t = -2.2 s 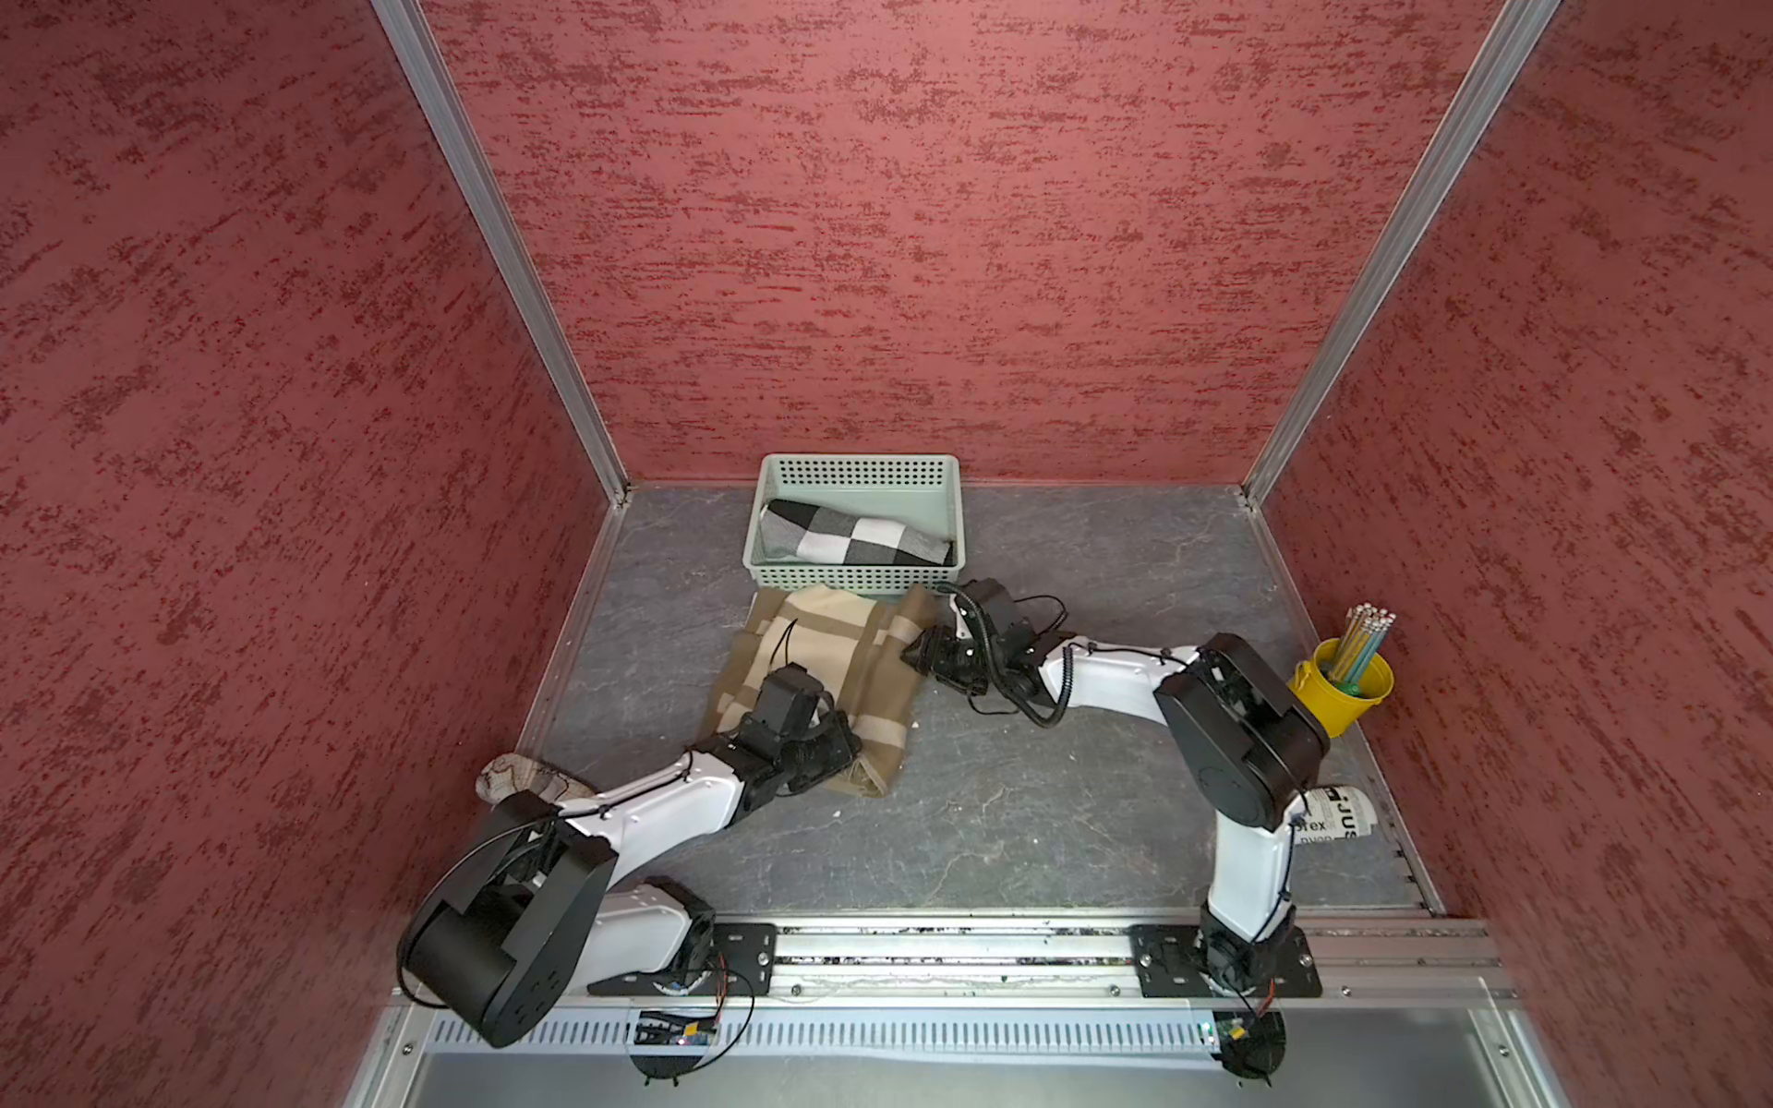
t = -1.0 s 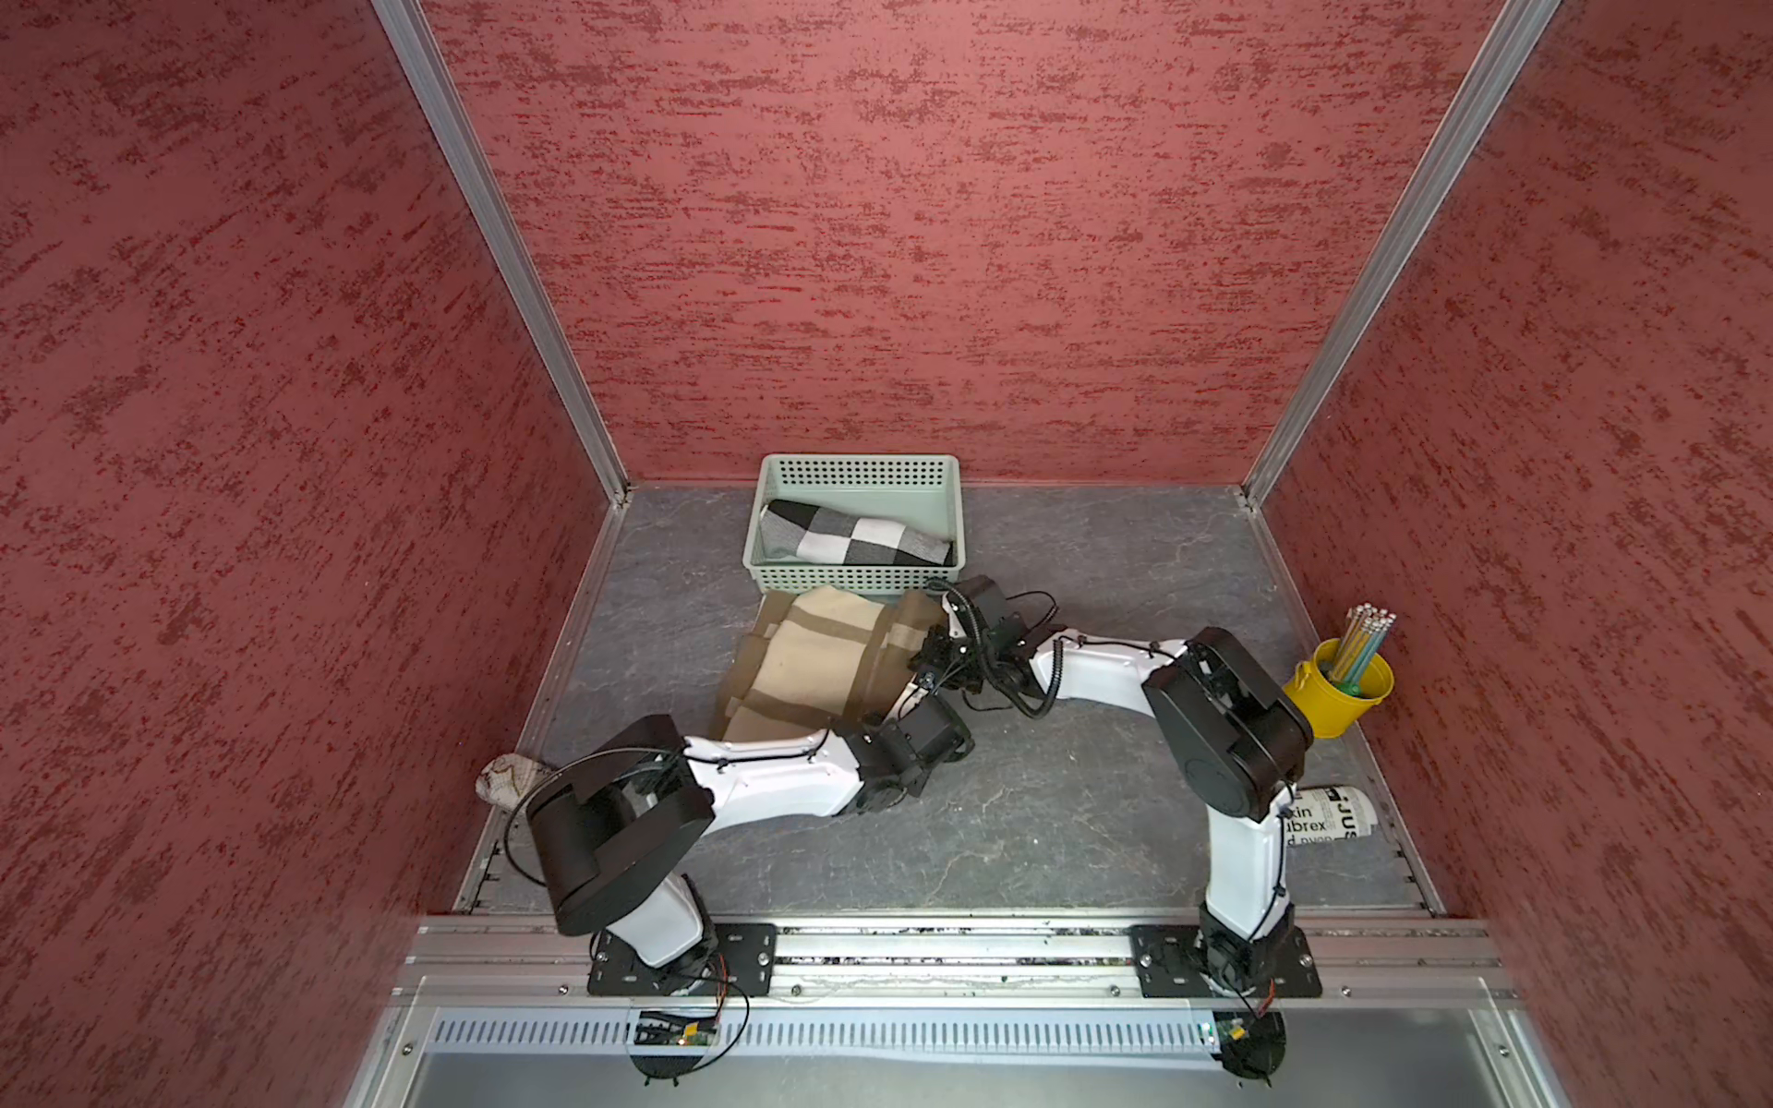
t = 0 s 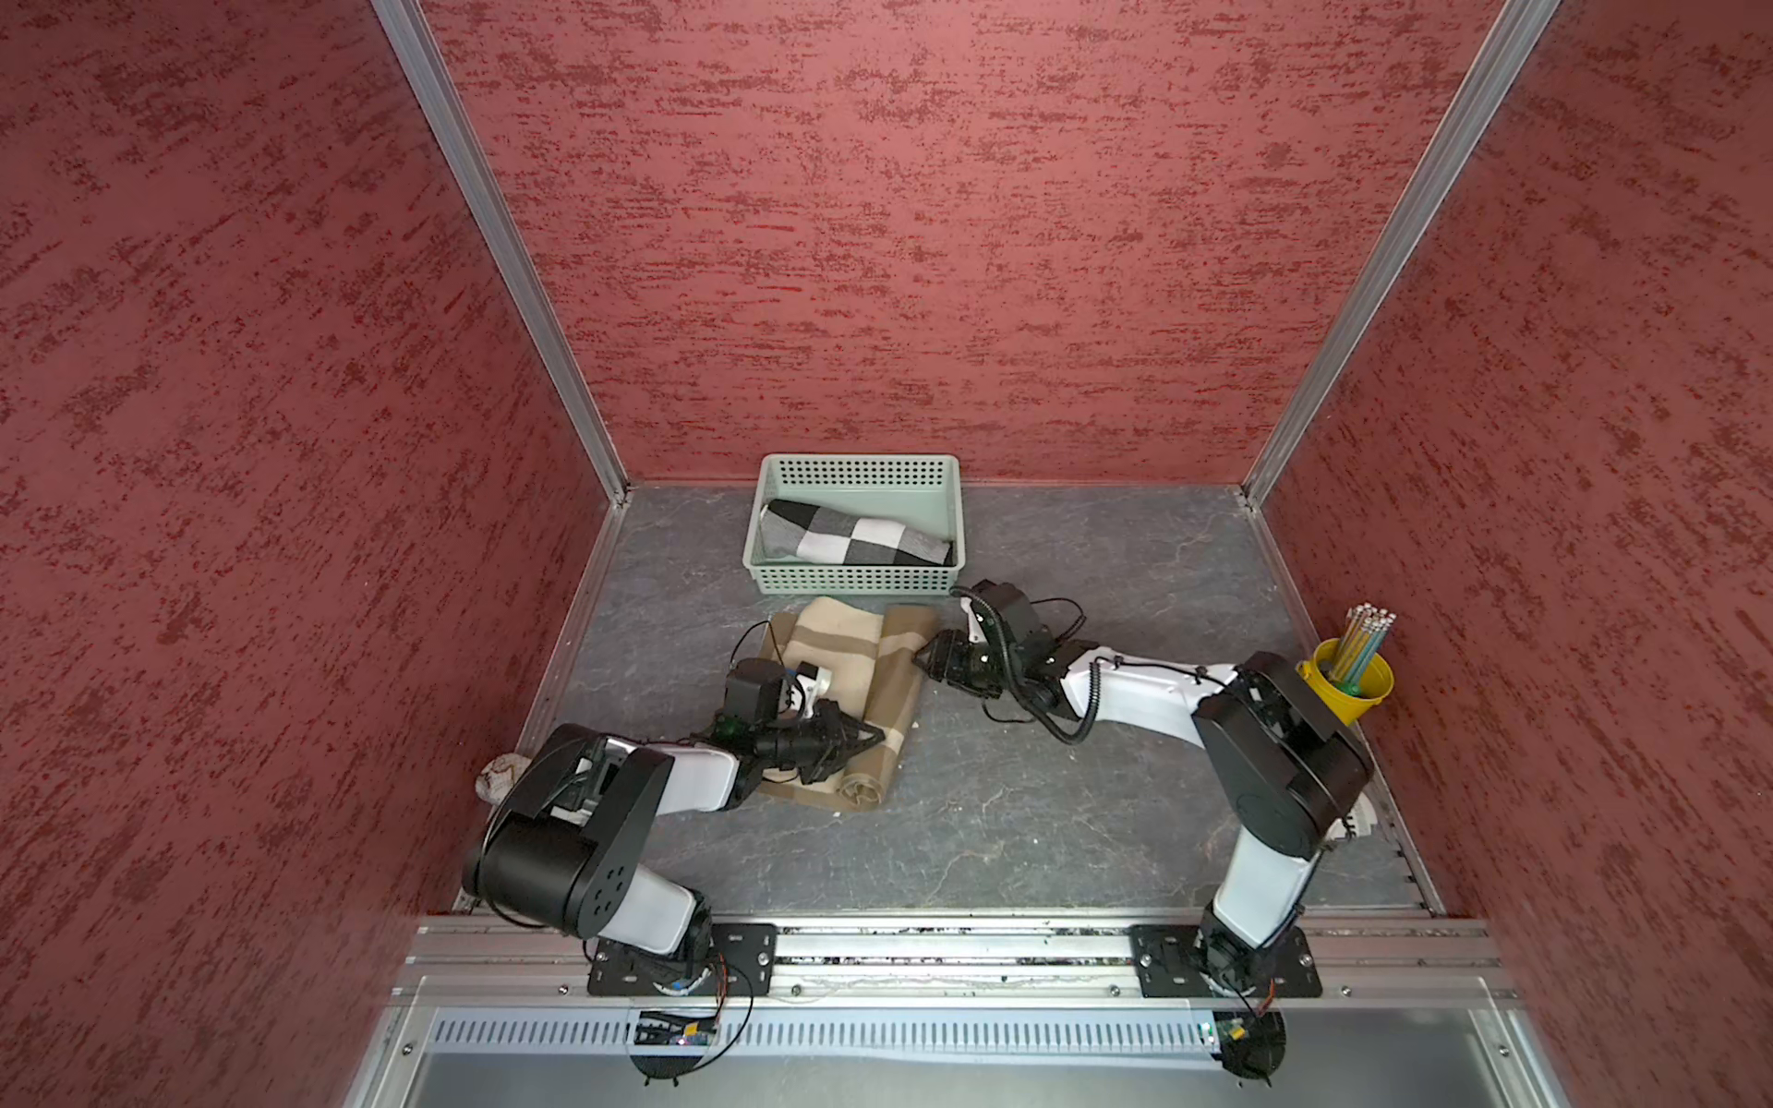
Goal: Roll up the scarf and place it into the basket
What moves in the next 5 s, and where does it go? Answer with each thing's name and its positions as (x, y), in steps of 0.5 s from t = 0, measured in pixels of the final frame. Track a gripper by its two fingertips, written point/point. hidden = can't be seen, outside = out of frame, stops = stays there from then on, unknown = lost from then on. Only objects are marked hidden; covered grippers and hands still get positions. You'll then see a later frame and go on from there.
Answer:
brown plaid scarf: (845, 701) (839, 705) (862, 705) (883, 692) (888, 684) (889, 684) (892, 682) (896, 674) (905, 673) (905, 680) (891, 687)
robot's left gripper: (880, 741)/(883, 737) (870, 751)/(878, 740) (879, 728)/(923, 724) (904, 737)/(911, 737) (907, 724)/(910, 723) (908, 724)/(911, 723) (891, 704)/(929, 698) (918, 725)/(957, 763) (931, 731)/(937, 735) (900, 740)/(905, 737) (897, 747)/(903, 739)
robot's right gripper: (915, 657)/(941, 667) (891, 665)/(902, 669) (925, 667)/(926, 667) (961, 664)/(963, 664) (940, 661)/(967, 669) (934, 661)/(964, 673) (949, 661)/(951, 662) (959, 662)/(961, 663) (964, 659)/(977, 665) (970, 653)/(998, 668) (919, 654)/(947, 670)

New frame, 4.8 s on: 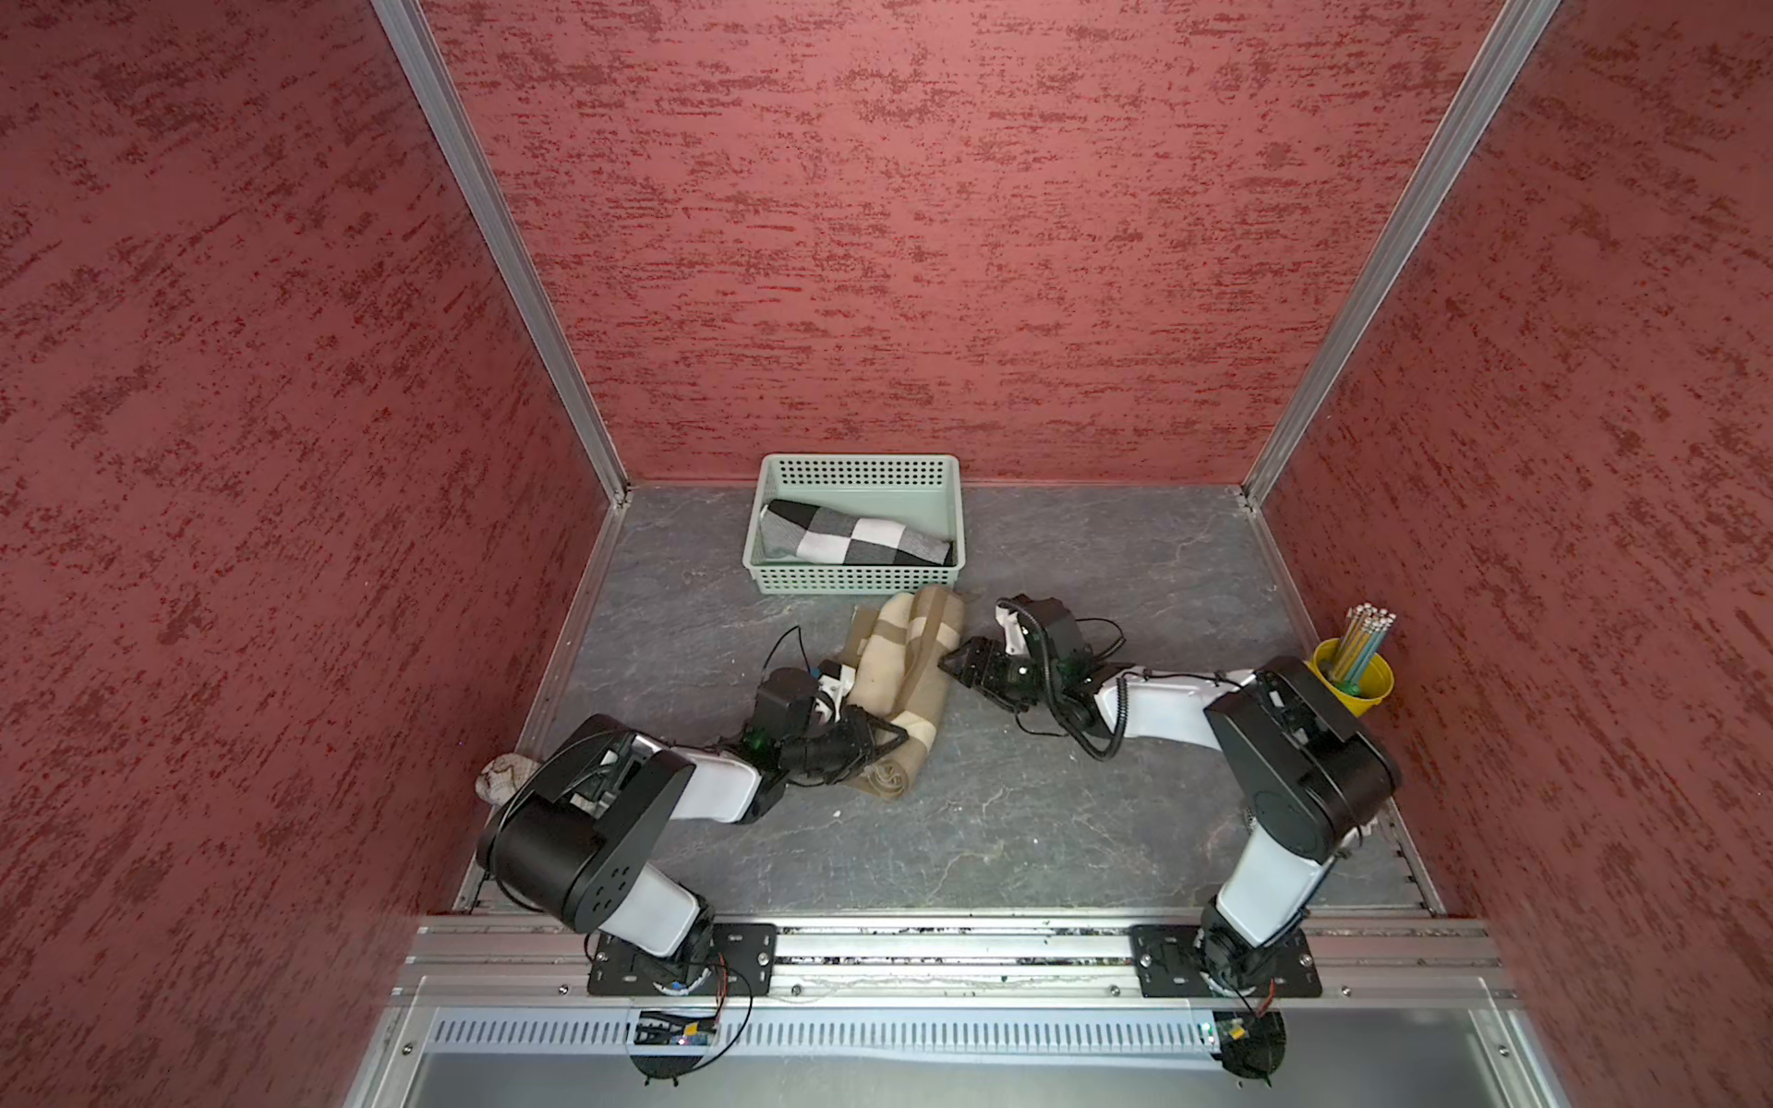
brown plaid scarf: (897, 684) (884, 690) (903, 701) (922, 704) (919, 693) (938, 696) (951, 702) (948, 699) (943, 691) stops
robot's left gripper: (901, 742)/(906, 737) (886, 756)/(901, 737) (877, 726)/(929, 723) (898, 742)/(900, 743) (895, 738)/(896, 738) (872, 740)/(908, 737) (920, 754)/(975, 784) (917, 756)/(923, 758) (899, 750)/(903, 748) stops
robot's right gripper: (940, 663)/(969, 679) (929, 656)/(930, 657) (953, 670)/(954, 670) (949, 663)/(965, 670) (935, 675)/(972, 690) (941, 674)/(944, 675) (982, 689)/(986, 691) (972, 682)/(999, 692) (1004, 619)/(1046, 626) (981, 623)/(1020, 626) (956, 648)/(999, 661)

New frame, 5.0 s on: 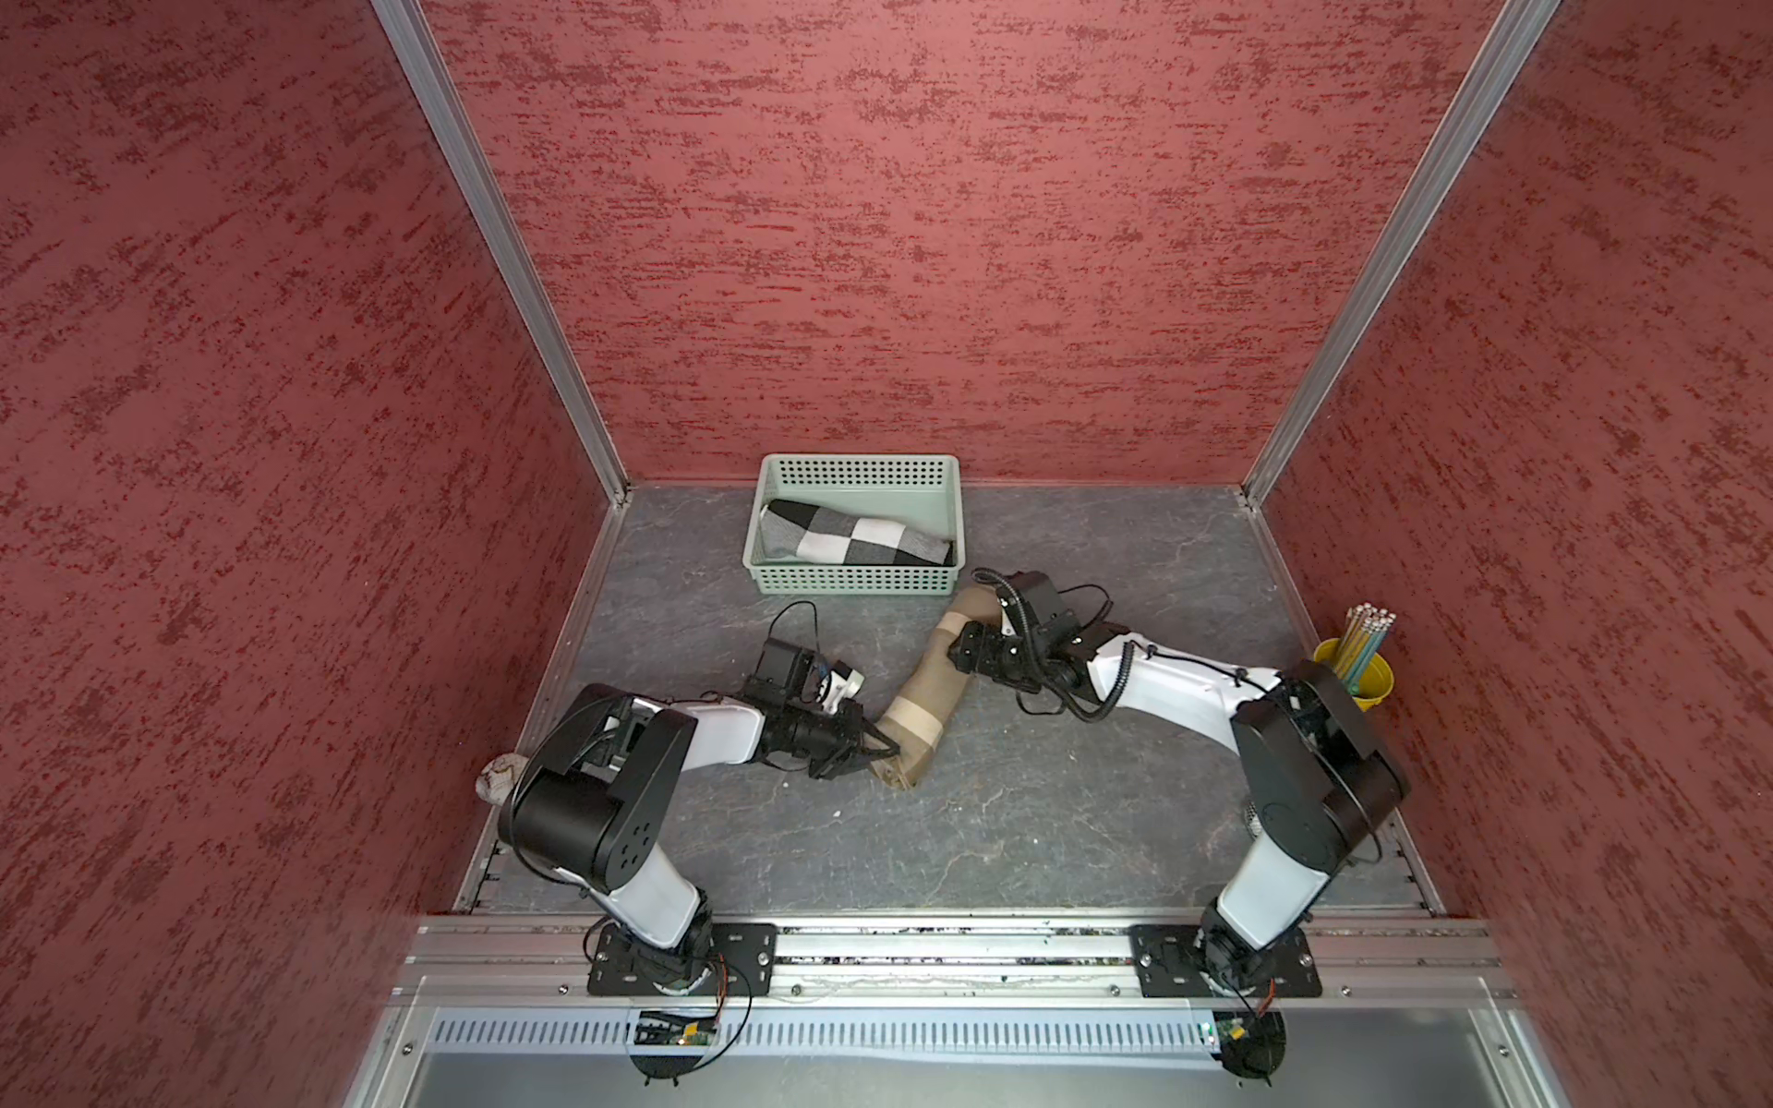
brown plaid scarf: (936, 684) (934, 679) (932, 674) (932, 670) (938, 668) (948, 670) (963, 670) (978, 670) (1014, 602) (1010, 570) (977, 556)
pale green plastic basket: (856, 524) (856, 524) (856, 524) (856, 524) (856, 524) (856, 524) (859, 524) (861, 524) (895, 559) (936, 601) (967, 625)
black and white checkered rolled scarf: (856, 537) (856, 537) (856, 537) (856, 537) (856, 537) (856, 537) (857, 537) (859, 537) (892, 575) (937, 616) (970, 641)
robot's left gripper: (892, 757)/(896, 754) (862, 768)/(893, 746) (887, 709)/(907, 703) (904, 701)/(906, 700) (916, 707)/(918, 707) (885, 693)/(913, 683) (707, 538)/(741, 517) (753, 550)/(769, 539) (794, 598)/(798, 595) (881, 703)/(908, 687) (801, 641)/(835, 618)
robot's right gripper: (953, 650)/(996, 664) (932, 654)/(967, 670) (933, 655)/(969, 670) (949, 658)/(988, 681) (920, 662)/(956, 684) (936, 674)/(943, 680) (942, 681)/(950, 687) (964, 676)/(971, 682) (1000, 596)/(1007, 602) (989, 527)/(995, 534) (962, 538)/(968, 545)

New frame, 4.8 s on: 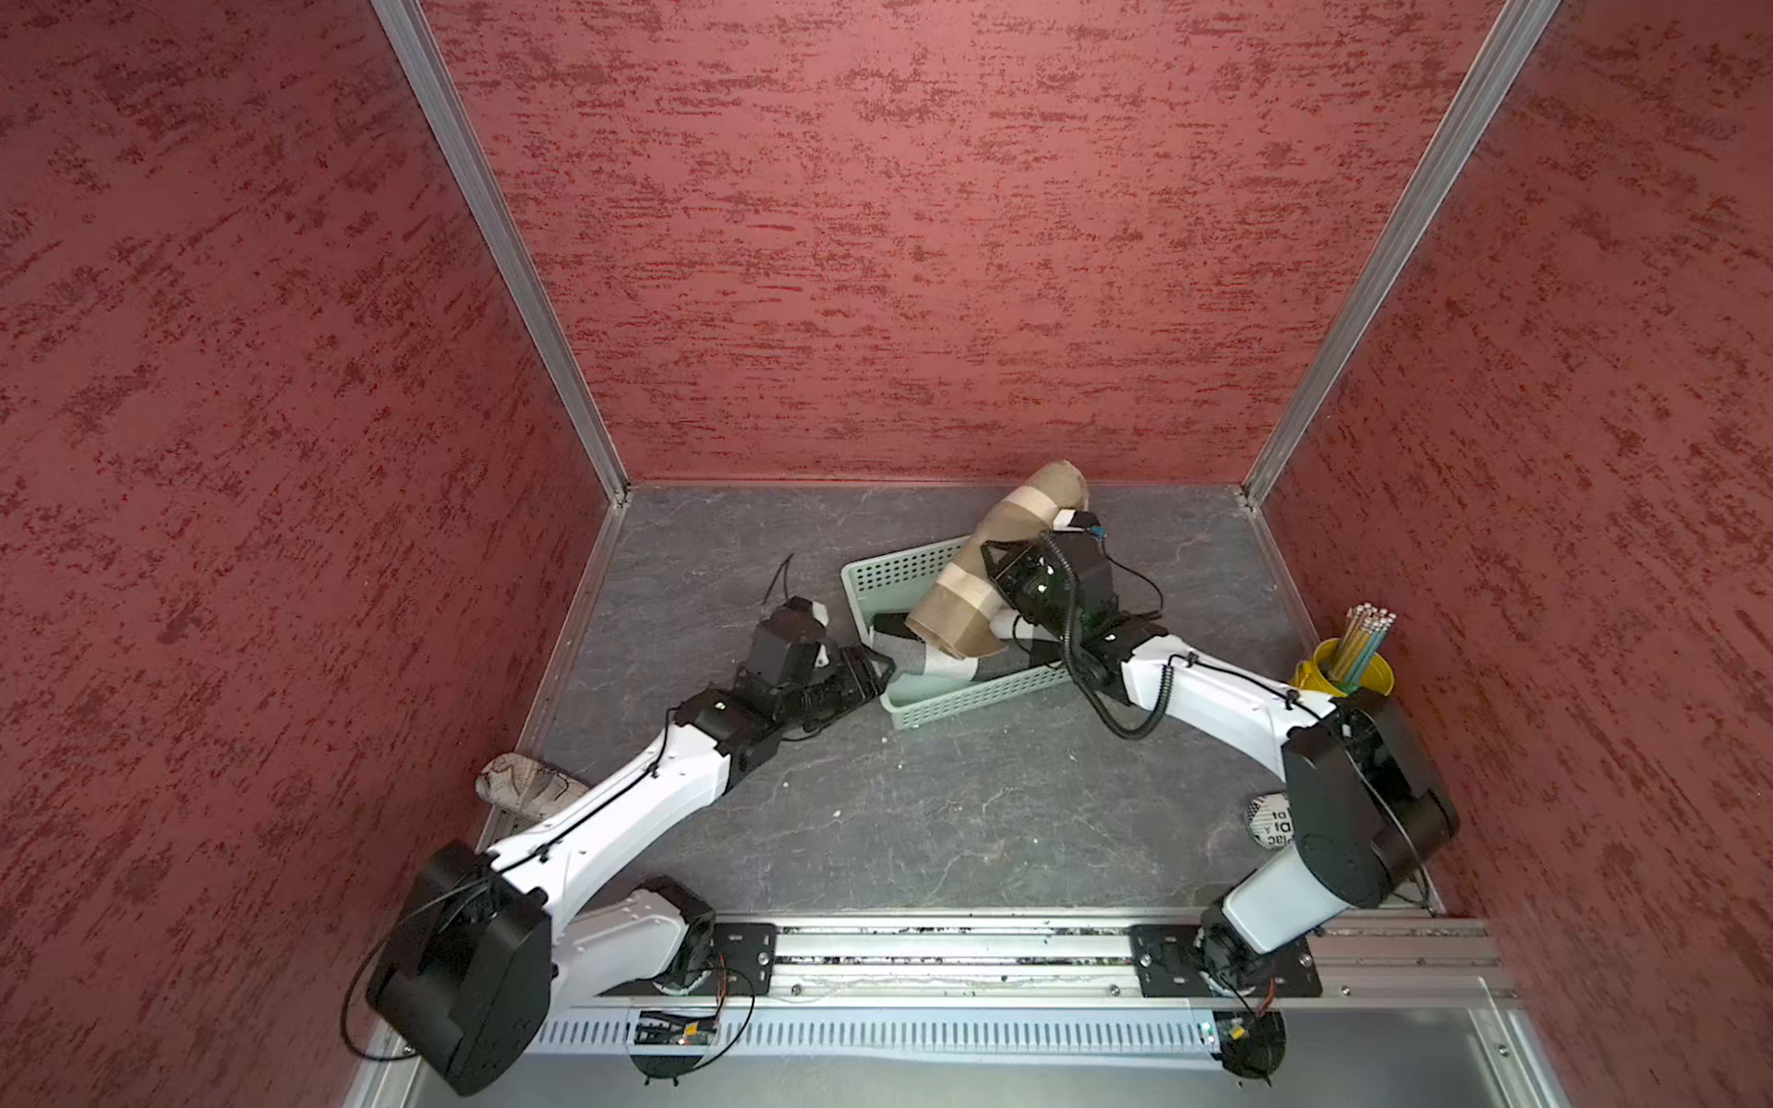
brown plaid scarf: (1000, 560) (942, 551) (950, 557) (954, 578) (960, 597) (968, 607) (971, 608) (975, 609) (977, 620) stops
pale green plastic basket: (961, 626) (975, 623) (975, 623) (975, 623) (976, 624) (980, 630) (984, 641) (988, 652) stops
black and white checkered rolled scarf: (964, 640) (978, 643) (978, 643) (981, 648) (986, 654) (989, 664) (989, 676) (989, 687) stops
robot's left gripper: (860, 685)/(893, 666) (790, 616)/(824, 593) (811, 613)/(844, 593) (816, 617)/(849, 597) (840, 624)/(871, 605) (845, 613)/(872, 596) (869, 608)/(879, 602) (869, 598)/(872, 596) (871, 610)/(879, 605) stops
robot's right gripper: (985, 545)/(991, 553) (933, 536)/(939, 543) (943, 535)/(946, 543) (943, 561)/(946, 569) (945, 589)/(949, 597) (977, 614)/(982, 623) (961, 567)/(966, 576) (963, 599)/(967, 608) (966, 613)/(978, 642) (995, 620)/(1011, 646) (1019, 586)/(1024, 591)

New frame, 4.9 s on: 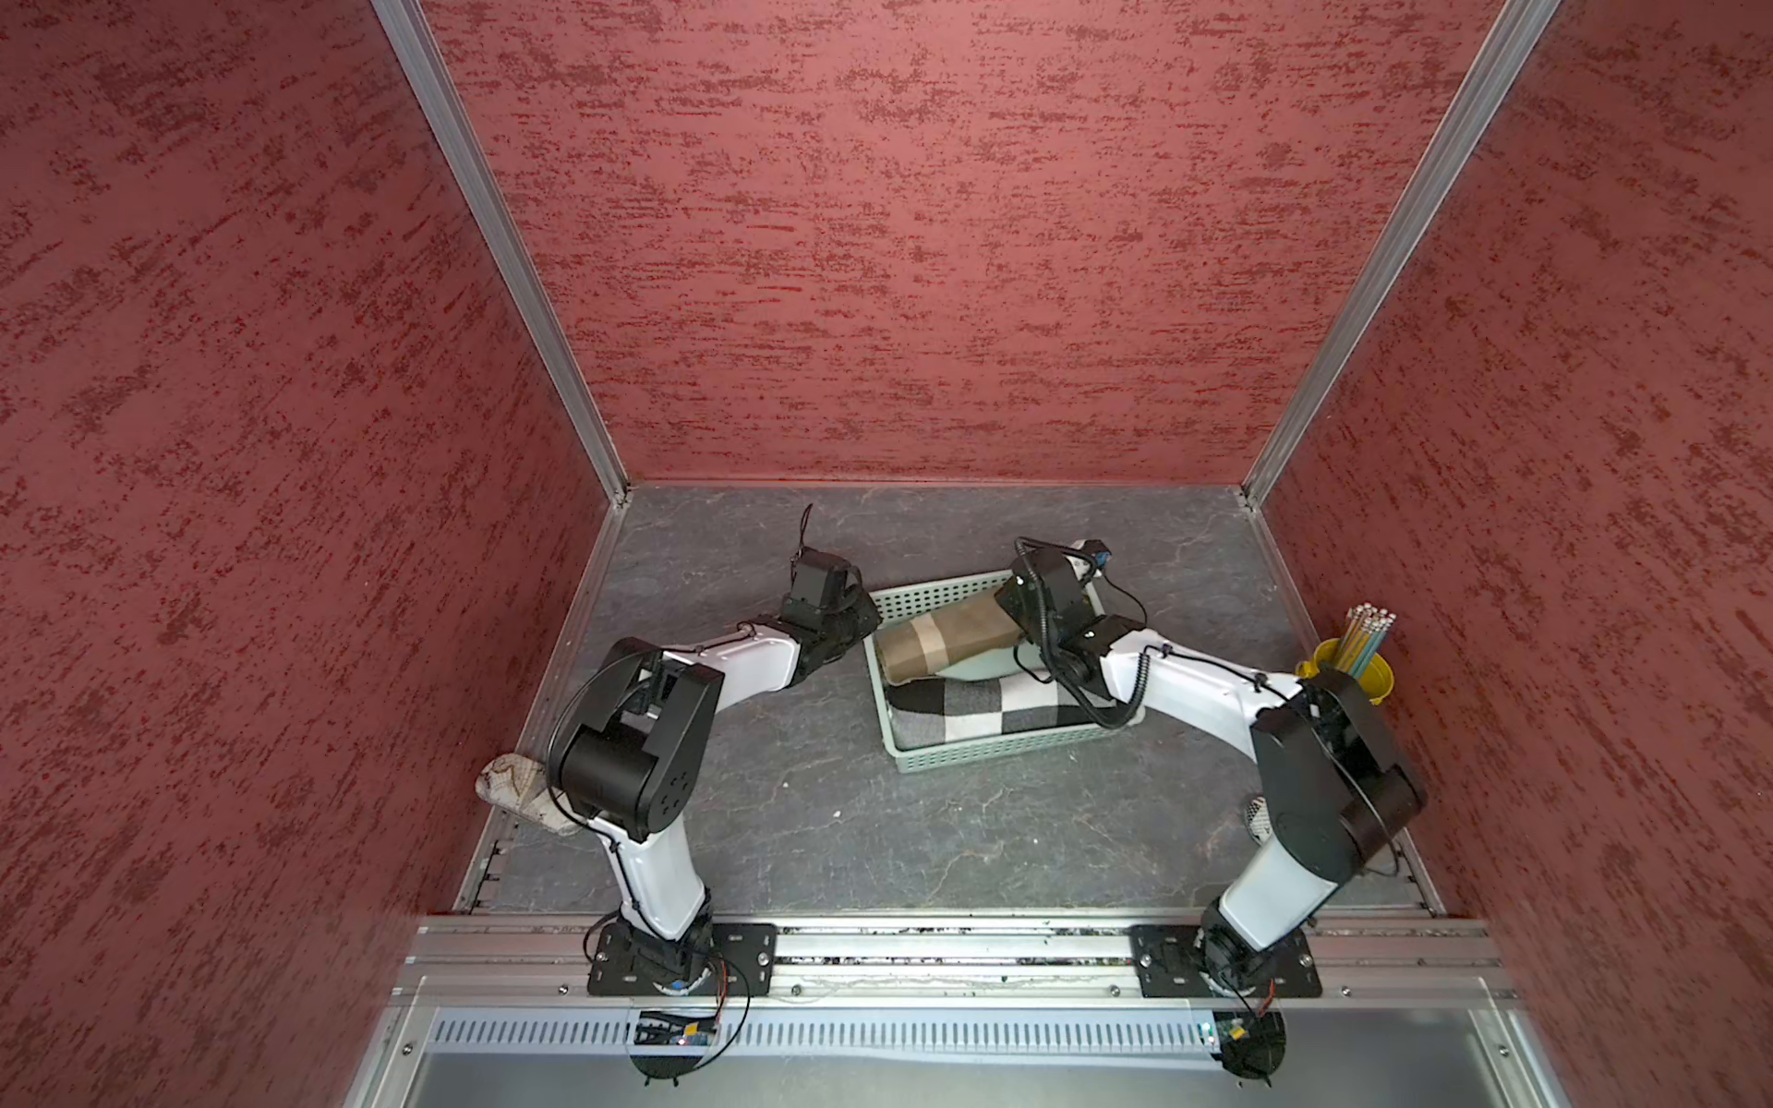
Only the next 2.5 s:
brown plaid scarf: (972, 629) (961, 615) (947, 581) (942, 565) stops
pale green plastic basket: (994, 665) (985, 651) (967, 615) (958, 598) stops
black and white checkered rolled scarf: (994, 704) (988, 687) (973, 647) (967, 629) stops
robot's left gripper: (869, 613)/(874, 609) (861, 605)/(866, 602) (820, 566)/(847, 543) (730, 568)/(782, 537) (650, 642)/(718, 628) (686, 626)/(751, 624)
robot's right gripper: (1014, 580)/(1021, 587) (1028, 592)/(1031, 595) (1005, 488)/(1035, 508) (1124, 570)/(1186, 595) (1170, 625)/(1240, 644) (1174, 621)/(1241, 637)

